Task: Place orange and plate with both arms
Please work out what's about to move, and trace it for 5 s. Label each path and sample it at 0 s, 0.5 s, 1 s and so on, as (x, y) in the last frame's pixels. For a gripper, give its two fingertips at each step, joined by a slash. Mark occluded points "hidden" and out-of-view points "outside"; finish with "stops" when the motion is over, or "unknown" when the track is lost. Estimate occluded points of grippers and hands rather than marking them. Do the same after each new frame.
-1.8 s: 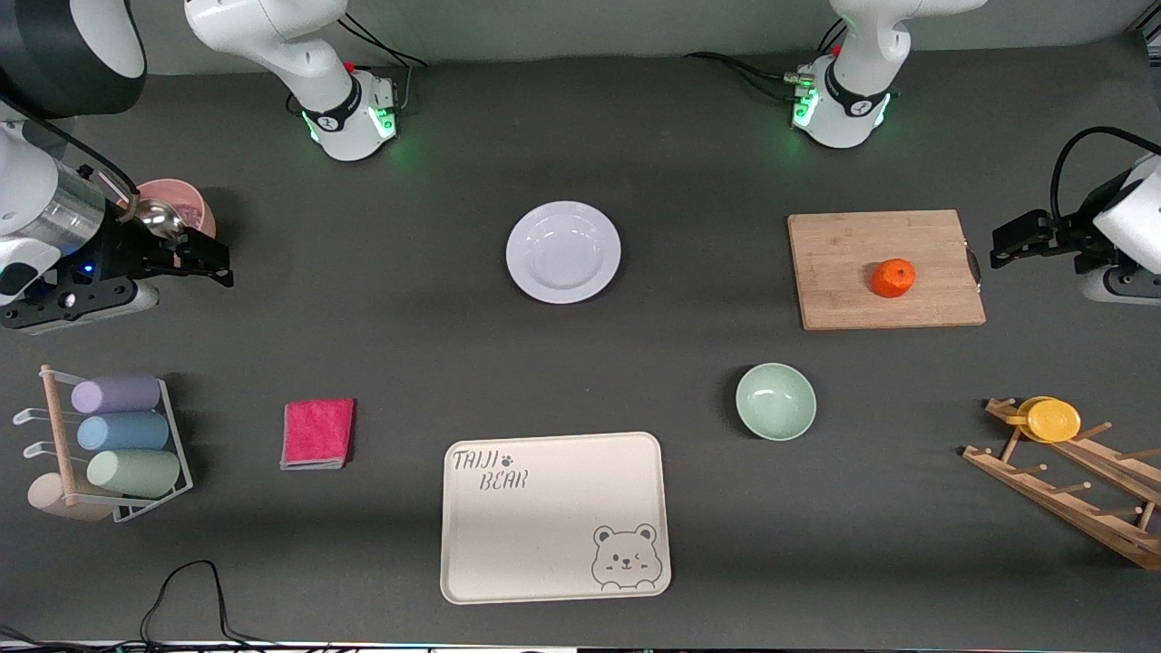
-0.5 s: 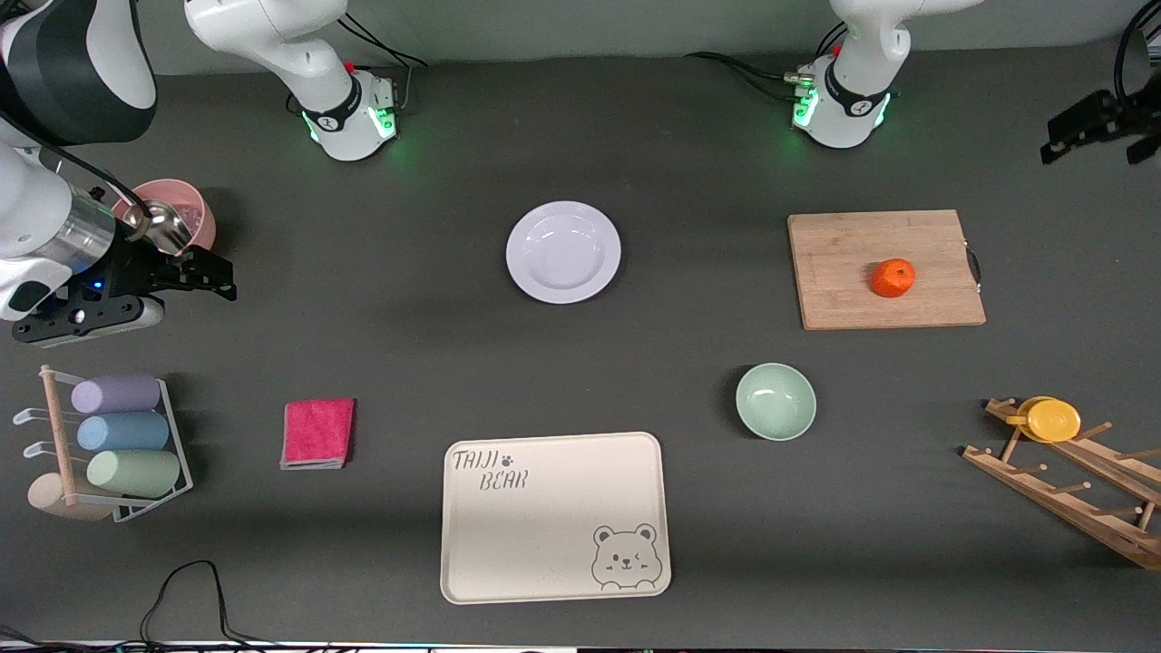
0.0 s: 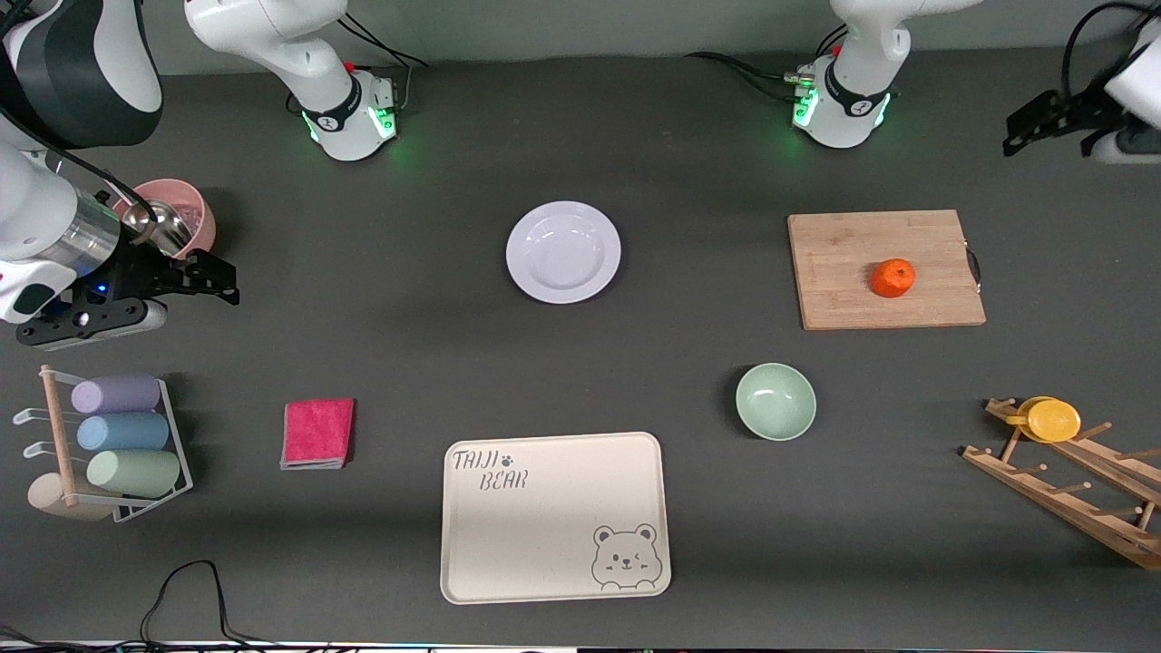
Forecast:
orange: (893, 278) (893, 278) (893, 278) (893, 278) (893, 278) (895, 280) (918, 277) (964, 264) (893, 255) (701, 234) (560, 219)
robot's left gripper: (1009, 150)/(1081, 149) (940, 214)/(999, 215) (899, 245)/(951, 247) (882, 266)/(930, 268) (872, 274)/(919, 276) (873, 276)/(910, 278) (885, 281)/(920, 282) (964, 250)/(1009, 252) (860, 253)/(907, 250) (644, 225)/(689, 218) (533, 214)/(572, 206)
robot's right gripper: (168, 314)/(234, 299) (174, 320)/(240, 305) (205, 345)/(267, 332) (244, 383)/(304, 369) (256, 385)/(314, 371) (286, 381)/(339, 370) (309, 368)/(350, 365) (320, 364)/(356, 363) (323, 360)/(353, 364) (323, 362)/(353, 362) (343, 356)/(365, 354)

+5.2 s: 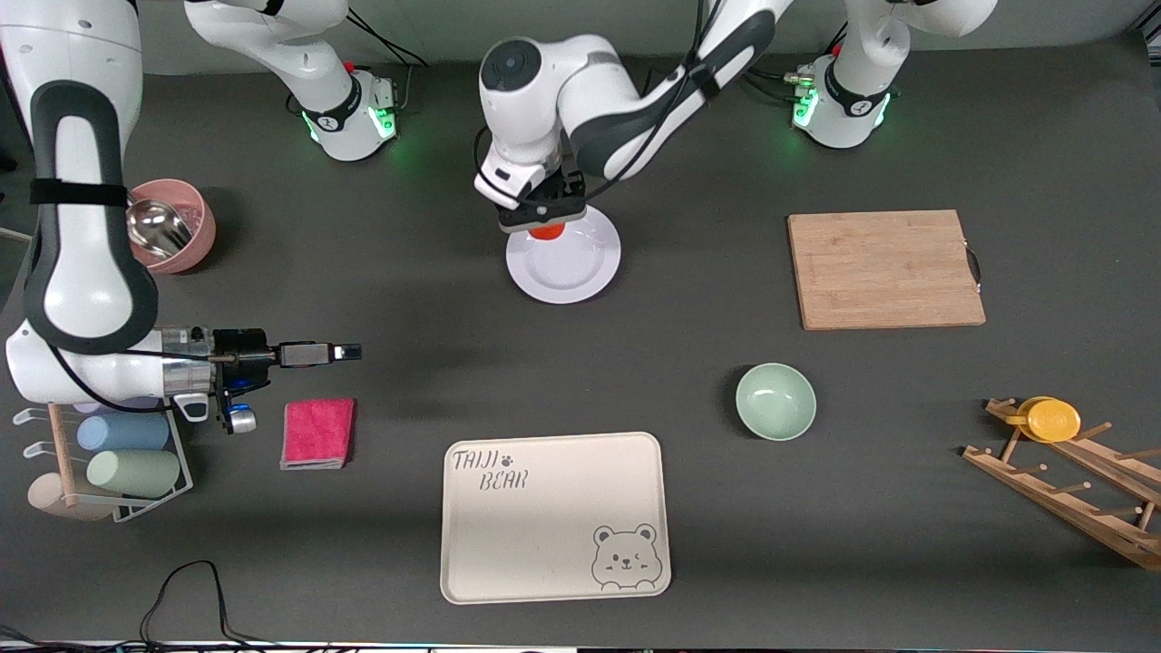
orange: (546, 223) (562, 244) stops
robot's left gripper: (525, 221)/(562, 213) (541, 246)/(574, 240) (544, 244)/(576, 238) (538, 247)/(580, 240) (536, 243)/(583, 233) (648, 200)/(712, 187) (842, 222)/(914, 209) (971, 239)/(1045, 231) (978, 267)/(1052, 263) (984, 278)/(1058, 276) (1000, 275)/(1079, 278)
robot's right gripper: (346, 351)/(362, 351) (350, 352)/(358, 351) (368, 351)/(368, 344) (392, 344)/(388, 337) (413, 329)/(411, 322) (418, 291)/(417, 283) (448, 262)/(446, 252) (472, 256)/(471, 243) (491, 255)/(491, 242) (511, 251)/(512, 237) (524, 253)/(526, 240)

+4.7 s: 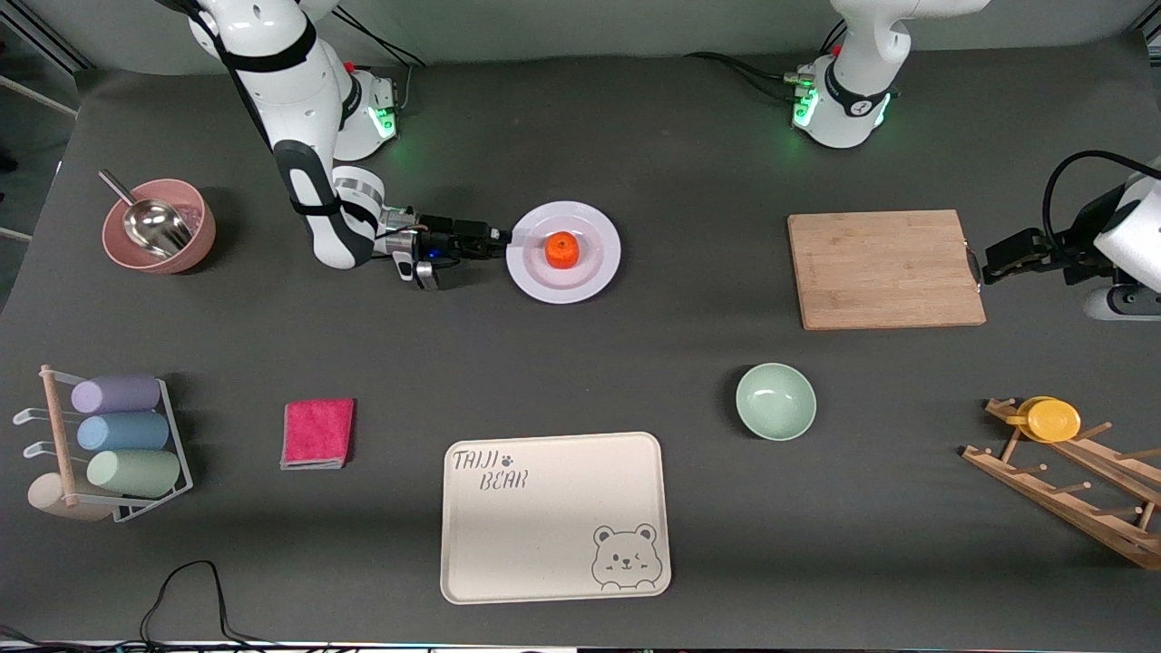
orange: (562, 250) (570, 252) (578, 256) (586, 264) (591, 277) (577, 329) (551, 392) (537, 454) (544, 486) (553, 514) (562, 519)
pale lavender plate: (562, 252) (571, 253) (577, 253) (581, 253) (586, 266) (571, 316) (543, 377) (530, 438) (538, 470) (550, 498) (558, 502)
robot's right gripper: (512, 252)/(513, 239) (529, 254)/(531, 241) (537, 253)/(537, 249) (537, 253)/(537, 252) (542, 266)/(542, 265) (524, 317)/(524, 317) (484, 376)/(485, 376) (471, 436)/(471, 435) (479, 484)/(479, 484) (494, 499)/(494, 499) (510, 497)/(510, 497)

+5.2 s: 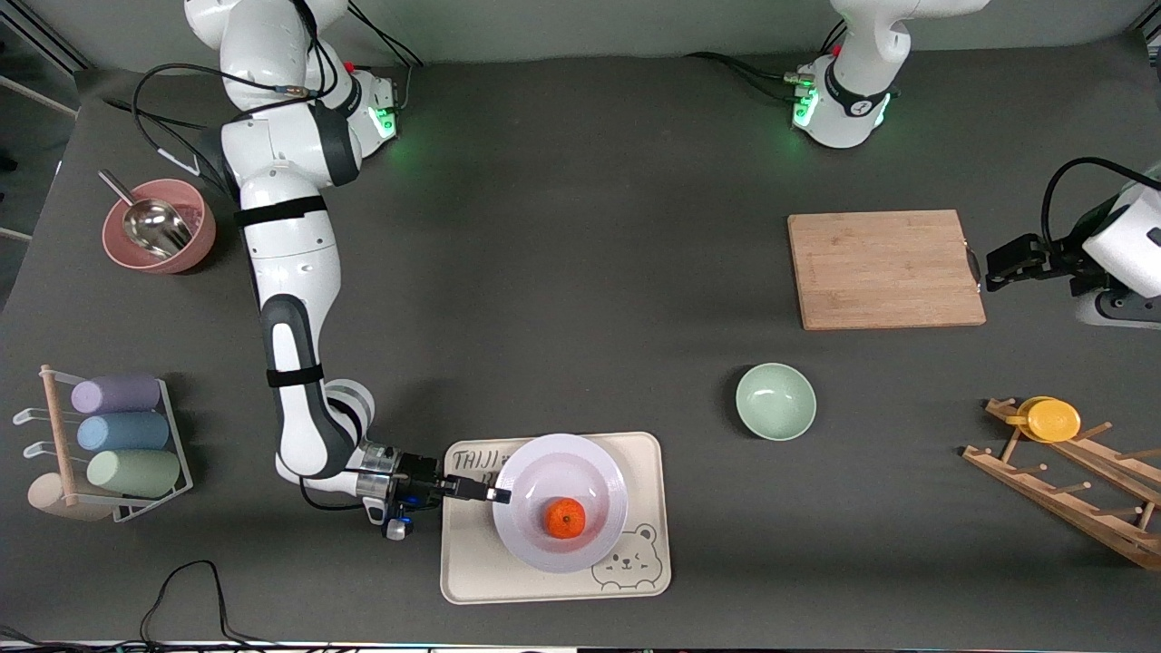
robot's right gripper: (511, 498)/(511, 498) (510, 499)/(510, 499) (503, 500)/(506, 499) (501, 502)/(504, 501) (497, 504)/(501, 504) (490, 506)/(496, 507) (463, 501)/(479, 501) (395, 456)/(426, 448) (328, 407)/(371, 393) (227, 351)/(287, 335) (154, 304)/(220, 292)

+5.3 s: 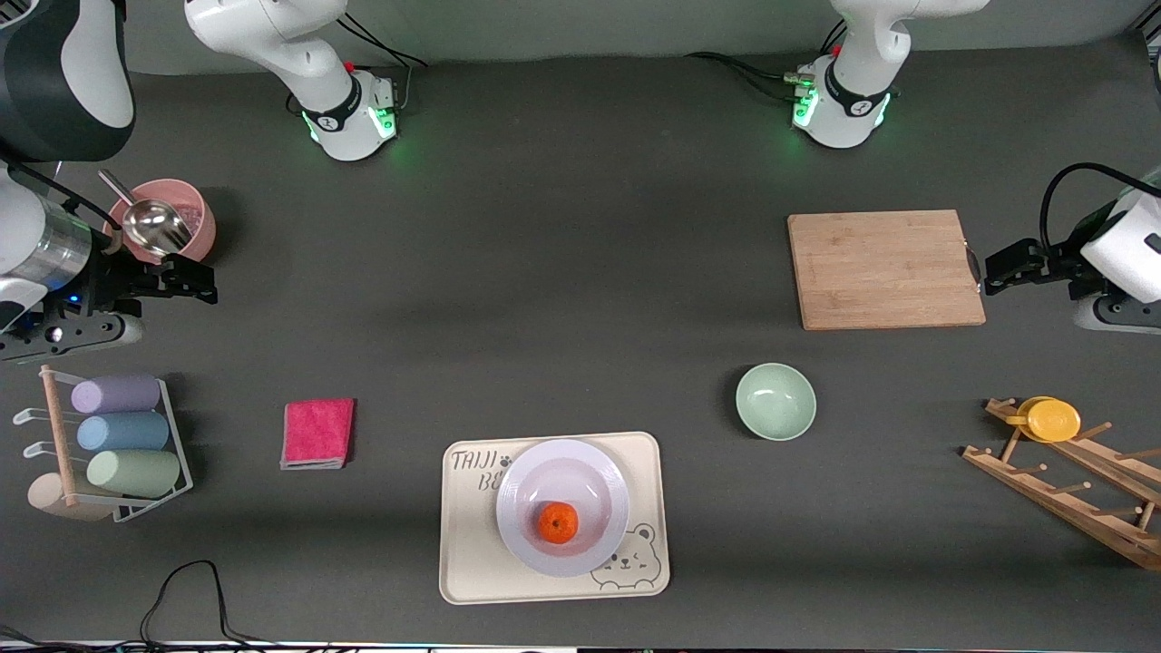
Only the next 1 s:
robot's right gripper: (142, 310)/(212, 298) (127, 300)/(199, 289) (135, 286)/(200, 275)

